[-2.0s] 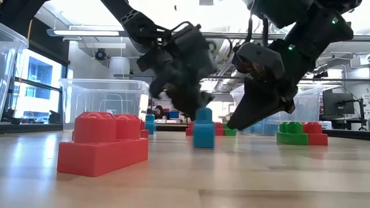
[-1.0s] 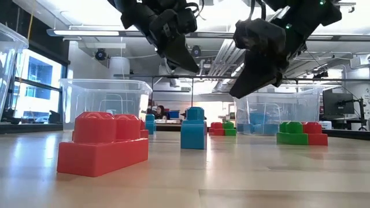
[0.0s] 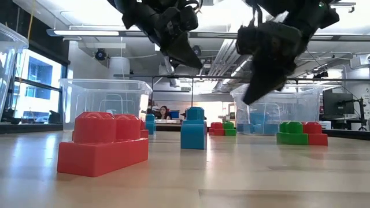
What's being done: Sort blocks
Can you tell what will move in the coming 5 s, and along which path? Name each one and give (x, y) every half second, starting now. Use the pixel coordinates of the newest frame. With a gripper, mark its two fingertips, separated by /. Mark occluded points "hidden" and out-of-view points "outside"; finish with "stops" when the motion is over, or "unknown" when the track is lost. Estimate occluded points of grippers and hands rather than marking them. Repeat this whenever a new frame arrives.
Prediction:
blue block: (194, 129) (194, 129) (194, 129) (194, 129) (198, 129) (200, 129) (200, 129) (191, 133) (204, 109) (198, 42) (212, 48)
robot's left gripper: (202, 66)/(202, 66) (197, 56)/(197, 56) (201, 43)/(201, 43) (189, 73)/(207, 56) (189, 114)/(220, 95) (184, 118)/(212, 103) (186, 126)/(216, 113) (178, 137)/(203, 132) (200, 107)/(207, 104) (195, 41)/(198, 39) (227, 65)/(229, 61)
robot's right gripper: (247, 106)/(247, 106) (289, 99)/(289, 99) (288, 98)/(288, 98) (278, 67)/(278, 67) (281, 65)/(281, 65) (280, 64)/(280, 64) (279, 64)/(279, 64) (275, 61)/(275, 61) (258, 42)/(258, 42) outside outside

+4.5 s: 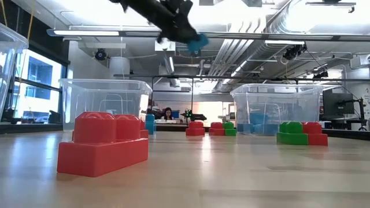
blue block: (198, 42) (212, 48) (226, 54) (243, 64) (262, 77) (267, 118) (269, 122) stops
robot's left gripper: (195, 41)/(198, 39) (227, 65)/(229, 61) (226, 57)/(229, 53) (256, 70)/(259, 65) (262, 73)/(266, 70) (256, 81)/(267, 71) (202, 59)/(213, 56) (172, 98)/(173, 98) (149, 115)/(149, 115) (141, 112)/(141, 112) (151, 112)/(151, 112)

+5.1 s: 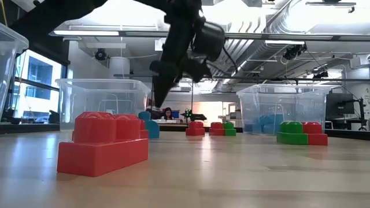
blue block: (149, 126) (149, 126) (149, 126) (149, 126) (182, 90) (215, 54) (249, 62) (283, 99) (303, 123) stops
red block: (314, 134) (314, 134) (314, 134) (314, 134) (314, 134) (314, 134) (314, 134) (314, 134) (314, 134) (314, 134) (323, 134)
robot's left gripper: (155, 107)/(155, 107) (148, 69)/(148, 68) (158, 87)/(164, 79) (151, 116)/(161, 115) (138, 133)/(148, 135) (182, 102)/(186, 100) (252, 49)/(256, 45) (260, 54)/(269, 48) (224, 47)/(228, 31) (190, 39)/(197, 21) (181, 37)/(187, 20)
robot's right gripper: outside outside outside outside outside outside outside outside outside (294, 77)/(294, 79) (294, 116)/(294, 116)

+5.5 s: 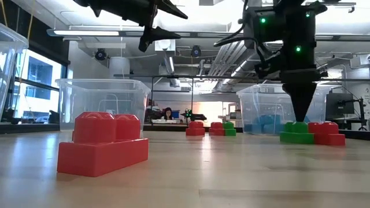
green block: (297, 133) (297, 133) (296, 133) (296, 133) (285, 121) (234, 59) (193, 9) hidden hidden hidden (156, 16)
robot's left gripper: (181, 36)/(187, 19) (181, 36)/(187, 19) (180, 40)/(185, 24) (178, 42)/(183, 26) (180, 37)/(185, 20) outside outside outside outside outside (106, 46)/(110, 38)
robot's right gripper: (299, 117)/(299, 117) (307, 117)/(308, 117) (284, 118)/(297, 118) (283, 133)/(297, 134) (284, 139)/(292, 139) (212, 82)/(212, 82) (190, 10)/(190, 10) outside outside outside outside

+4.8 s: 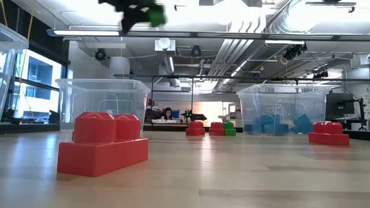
green block: (229, 129) (229, 129) (229, 129) (229, 129) (229, 129) (229, 129) (229, 129) (229, 129) (229, 131) (211, 102) (174, 55)
robot's left gripper: (163, 17)/(164, 10) outside outside outside (142, 26)/(151, 4) outside outside outside outside outside outside
robot's right gripper: outside outside outside/(201, 1) outside/(202, 3) (219, 68)/(226, 70) (233, 111)/(233, 111) (228, 111)/(228, 111) (229, 118)/(229, 118) (229, 123)/(229, 123) (211, 97)/(211, 97) (200, 49)/(200, 49)

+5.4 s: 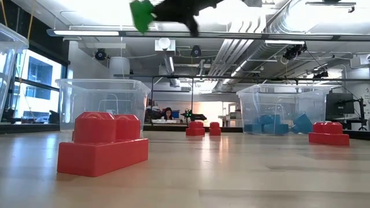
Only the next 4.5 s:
green block: (142, 15) (116, 6) (101, 1) hidden hidden hidden hidden hidden hidden hidden
robot's right gripper: (153, 19)/(153, 19) outside outside outside outside outside outside (251, 73)/(251, 73) (332, 89)/(332, 89) (319, 113)/(331, 115)

